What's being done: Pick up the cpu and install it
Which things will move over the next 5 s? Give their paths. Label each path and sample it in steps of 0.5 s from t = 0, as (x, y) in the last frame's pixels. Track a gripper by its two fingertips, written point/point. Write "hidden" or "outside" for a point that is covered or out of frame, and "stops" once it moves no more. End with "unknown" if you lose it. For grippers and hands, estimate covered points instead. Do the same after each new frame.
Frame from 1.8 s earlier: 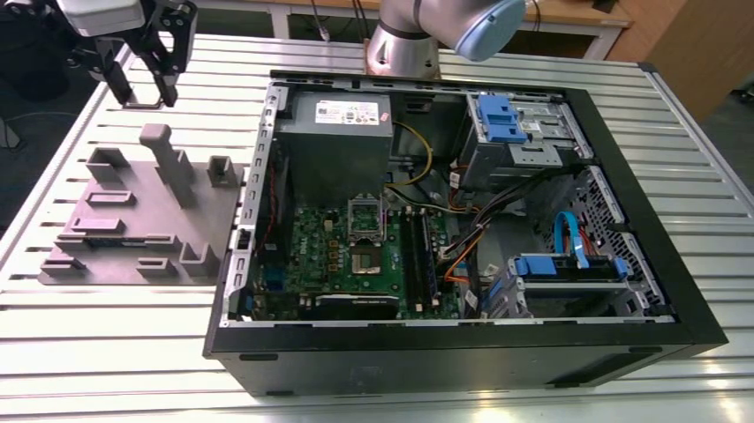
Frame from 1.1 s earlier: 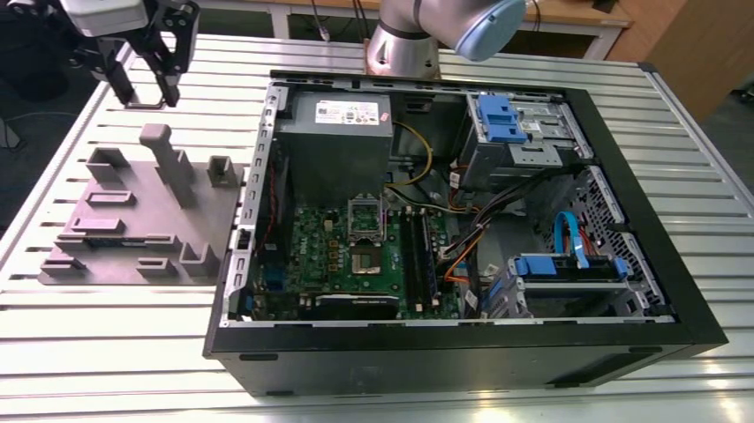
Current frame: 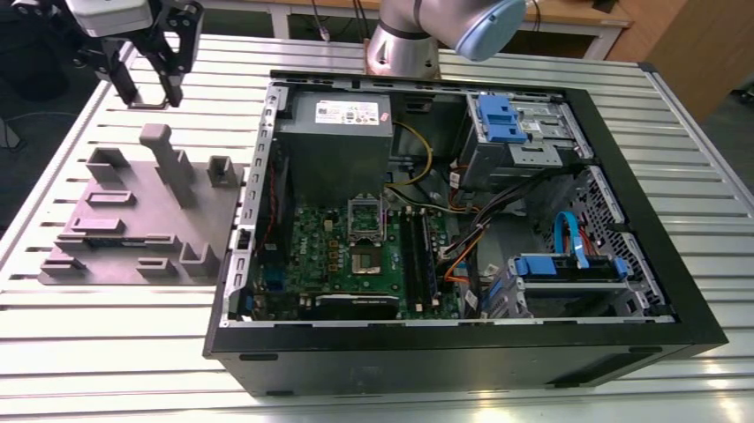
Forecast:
square silver CPU: (147, 96) (149, 96) (150, 96) (151, 96) (152, 96) (153, 96) (154, 96) (155, 96) (158, 96) (161, 97) (167, 97)
gripper: (176, 108)/(137, 106) (177, 108)/(138, 106) (178, 108)/(139, 106) (179, 108)/(140, 106) (180, 108)/(141, 106) (181, 108)/(142, 106) (182, 108)/(143, 106) (183, 108)/(144, 106) (185, 108)/(146, 106) (189, 108)/(150, 106) (195, 108)/(156, 107)

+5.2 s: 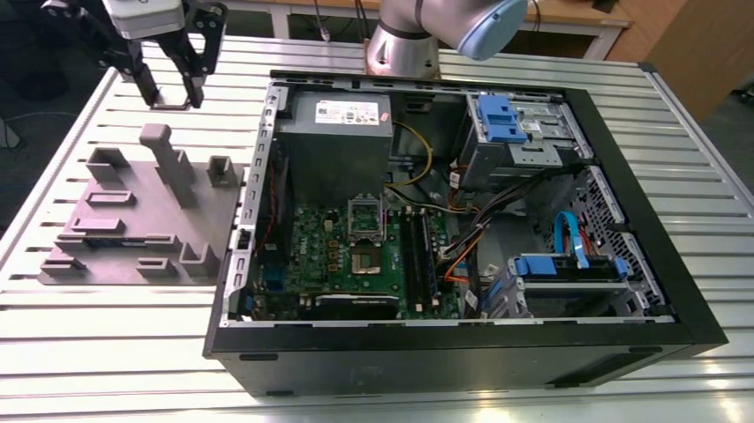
square silver CPU: (170, 98) (172, 98) (174, 98) (176, 98) (178, 98) (181, 98) (182, 98) (183, 98) (185, 98) (188, 98) (193, 99)
gripper: (197, 108)/(158, 107) (199, 108)/(160, 107) (201, 108)/(163, 107) (204, 109)/(166, 107) (206, 109)/(168, 107) (208, 109)/(169, 107) (208, 109)/(170, 107) (210, 109)/(171, 107) (212, 109)/(173, 107) (213, 109)/(175, 107) (219, 109)/(180, 107)

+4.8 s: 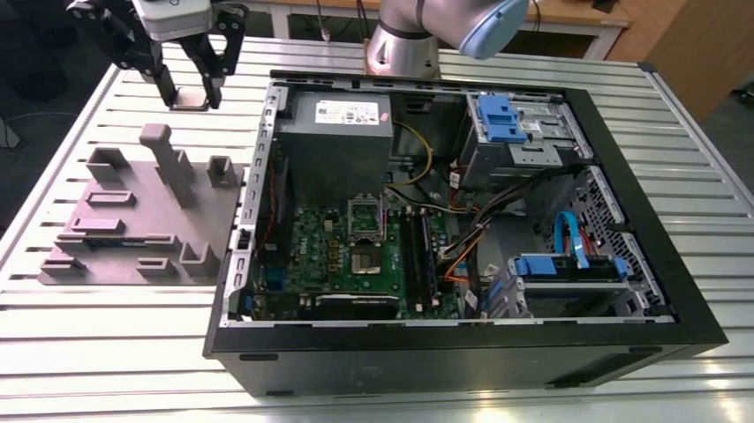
square silver CPU: (190, 99) (198, 99) (206, 100) (213, 100) (218, 101) (216, 105) (218, 107) (224, 108) (231, 109) (239, 109) (247, 110)
gripper: (215, 109)/(177, 107) (224, 109)/(186, 108) (232, 109)/(194, 108) (239, 110)/(201, 108) (241, 111)/(203, 110) (241, 116)/(202, 115) (241, 118)/(203, 116) (248, 118)/(210, 117) (257, 119)/(219, 117) (265, 120)/(227, 118) (272, 120)/(234, 118)

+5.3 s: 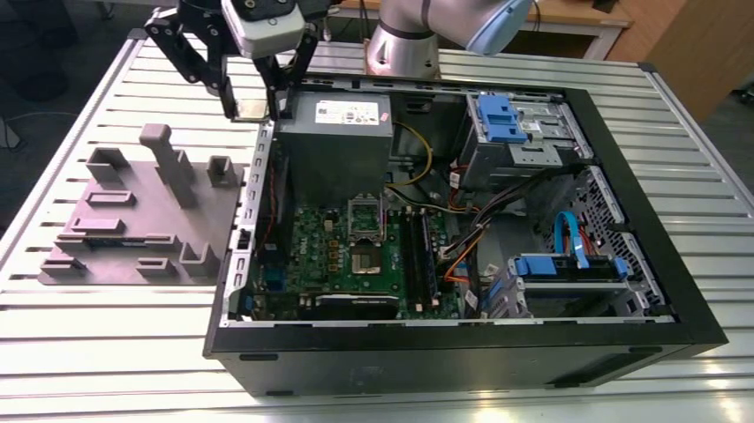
square silver CPU: (251, 110) (258, 110) (265, 111) (272, 112) (276, 115) (279, 119) (283, 123) (287, 126) (294, 128) (302, 128) (311, 129)
gripper: (275, 120)/(237, 119) (280, 120)/(243, 119) (287, 121)/(249, 119) (295, 121)/(258, 119) (301, 122)/(263, 120) (300, 131)/(262, 129) (301, 136)/(263, 135) (311, 137)/(273, 136) (323, 138)/(285, 136) (332, 138)/(295, 137) (337, 139)/(300, 138)

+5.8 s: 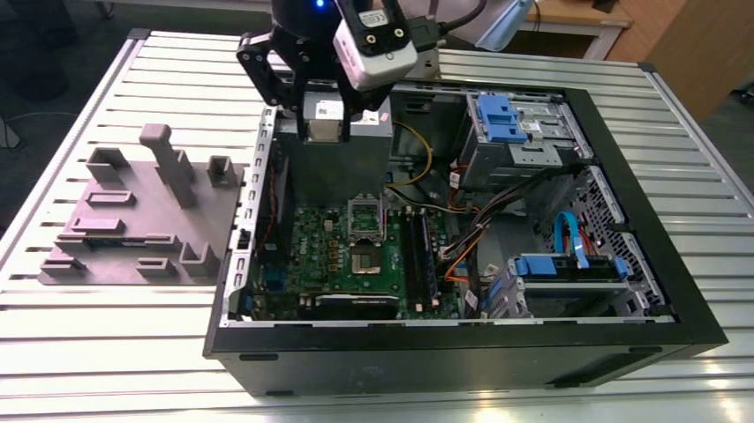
square silver CPU: (324, 130) (332, 133) (340, 135) (349, 137) (357, 140) (365, 140) (372, 141) (372, 141) (372, 142) stops
gripper: (346, 140)/(309, 139) (349, 141)/(312, 139) (352, 146)/(315, 145) (366, 148)/(329, 147) (378, 149)/(342, 148) (388, 150)/(352, 148) (391, 150)/(355, 148) (391, 150)/(355, 148) (391, 150)/(355, 149) stops

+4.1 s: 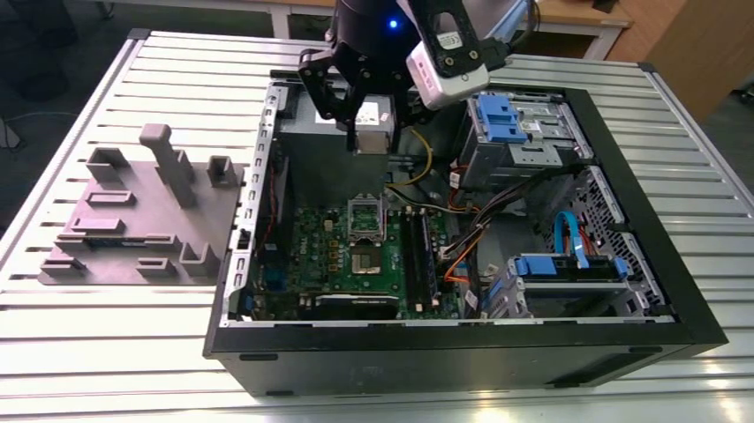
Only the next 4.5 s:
square silver CPU: (372, 142) (372, 145) (371, 148) (371, 152) (371, 155) (371, 159) stops
gripper: (391, 151)/(355, 150) (391, 154)/(355, 152) (391, 157)/(355, 156) (390, 160)/(355, 159) (390, 164)/(355, 163) (390, 166)/(355, 165) stops

